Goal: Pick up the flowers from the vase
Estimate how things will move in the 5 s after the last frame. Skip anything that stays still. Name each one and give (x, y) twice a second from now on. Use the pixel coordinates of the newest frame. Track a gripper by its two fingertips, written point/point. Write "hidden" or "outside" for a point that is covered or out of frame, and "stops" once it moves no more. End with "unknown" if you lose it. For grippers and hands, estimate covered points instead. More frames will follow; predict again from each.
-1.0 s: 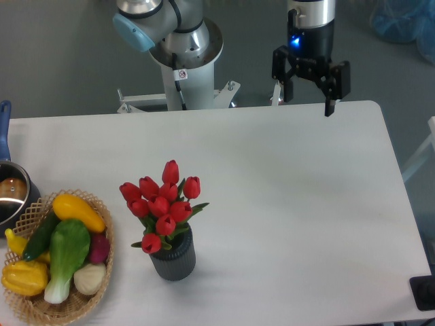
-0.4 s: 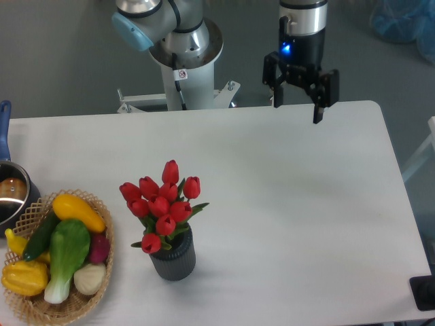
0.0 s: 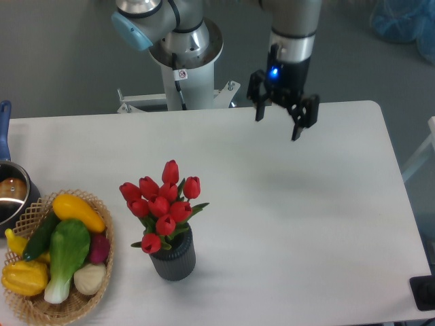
gripper: (296, 134)/(262, 117) (262, 177)/(231, 155) (247, 198)/(216, 173) (214, 207)/(185, 177) (194, 215)/(167, 184) (192, 220)/(166, 189) (188, 228)/(161, 195) (179, 229)/(153, 195) (173, 231)/(153, 205) (169, 228)/(158, 212) (172, 225)/(162, 213)

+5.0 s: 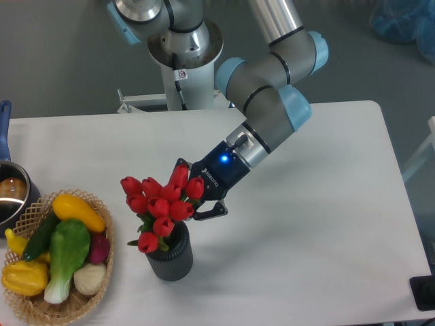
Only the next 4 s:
red tulip bouquet: (162, 209) (167, 201) (169, 190) (171, 179) (169, 163) (169, 146) (192, 134) (265, 136) (287, 134)
gripper: (172, 225)/(162, 213) (175, 220)/(165, 206) (178, 210)/(165, 196) (181, 199)/(168, 185) (182, 186)/(168, 173) (175, 169)/(160, 155) (193, 155)/(176, 143) (285, 155)/(267, 147) (298, 152)/(280, 145)

